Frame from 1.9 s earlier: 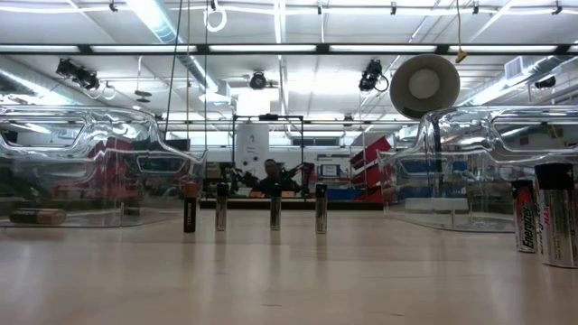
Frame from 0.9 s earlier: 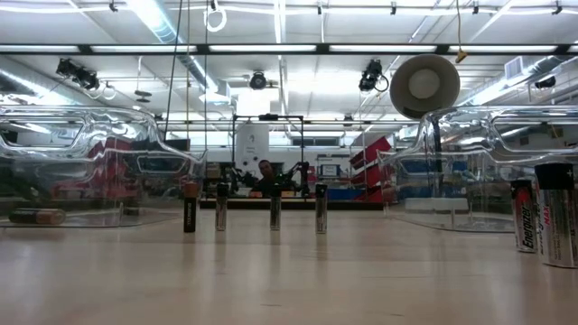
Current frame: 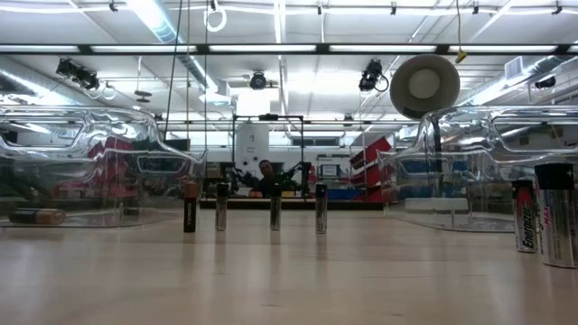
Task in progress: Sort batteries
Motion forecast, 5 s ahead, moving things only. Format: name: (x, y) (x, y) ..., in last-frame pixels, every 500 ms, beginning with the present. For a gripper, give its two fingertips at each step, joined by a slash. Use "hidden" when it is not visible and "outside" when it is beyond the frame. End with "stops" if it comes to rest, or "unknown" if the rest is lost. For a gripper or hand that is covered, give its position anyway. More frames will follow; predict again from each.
black and copper battery: hidden (85, 60) (100, 128) (99, 147) (93, 212) stops
robot's left gripper: outside (92, 54)/(91, 53) (104, 127)/(105, 126) (109, 135)/(111, 134) (136, 55)/(133, 42) outside outside outside outside outside outside

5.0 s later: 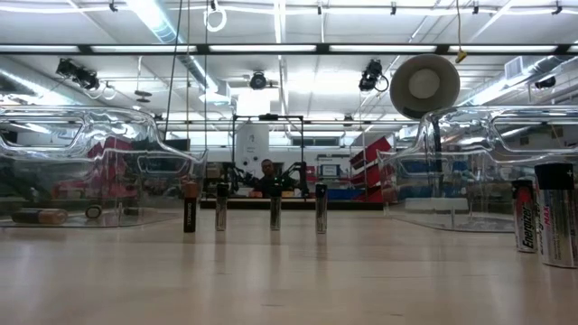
black and copper battery: hidden hidden hidden hidden hidden hidden (118, 36) (131, 101) (137, 143) (143, 185) (146, 210)
robot's left gripper: outside outside outside outside outside outside (140, 25)/(140, 25) (122, 108)/(123, 109) (119, 130)/(122, 130) (132, 100)/(136, 95) outside

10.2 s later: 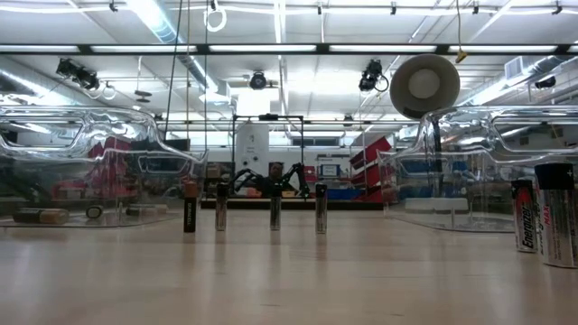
black and copper battery: hidden hidden (73, 246) (109, 242) (163, 236) (203, 231) (227, 228) (231, 227) stops
robot's left gripper: outside outside outside (133, 198)/(130, 199) (153, 21)/(151, 21) outside (58, 27)/(53, 25) (24, 25)/(17, 23) (30, 24)/(23, 22) (34, 25)/(27, 23) (39, 23)/(33, 21)
robot's right gripper: outside outside outside outside outside outside (227, 23)/(227, 23) (305, 103)/(303, 104) (317, 143)/(311, 141) (324, 161)/(317, 159) (336, 179)/(328, 176)

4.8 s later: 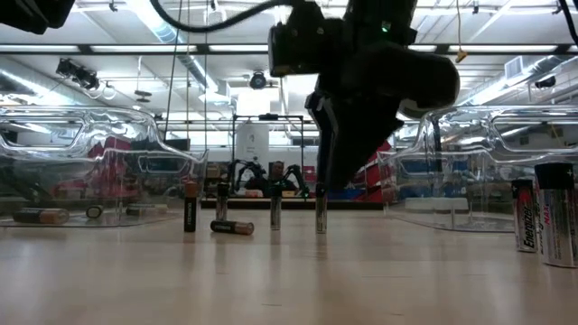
silver and black battery: (322, 209) (319, 212) (307, 224) (291, 226) (281, 227) stops
robot's left gripper: (36, 24)/(30, 22) (44, 22)/(38, 20) (50, 21)/(45, 20) (19, 23)/(11, 20) outside outside outside outside outside outside outside
robot's right gripper: (335, 176)/(326, 173) (327, 179)/(321, 176) (324, 179)/(319, 177) (320, 157)/(318, 159) (310, 132)/(309, 137) (308, 128)/(307, 133) (306, 129)/(306, 133) (304, 129)/(305, 133) (302, 128)/(303, 132) (300, 126)/(300, 130) (291, 121)/(293, 126)

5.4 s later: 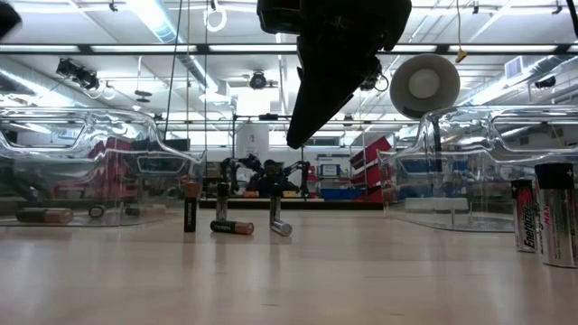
black and copper battery: hidden hidden hidden hidden hidden hidden hidden hidden (70, 5) (80, 75) (88, 127)
robot's left gripper: outside outside outside outside outside outside outside outside outside (101, 83)/(99, 83) (93, 130)/(91, 130)
robot's right gripper: (291, 121)/(293, 126) (291, 115)/(292, 121) (280, 102)/(282, 109) (278, 102)/(281, 109) (277, 102)/(280, 109) (273, 103)/(276, 109) (272, 104)/(275, 110) (272, 104)/(275, 110) (272, 104)/(275, 110) (255, 102)/(260, 105) (206, 74)/(214, 81)

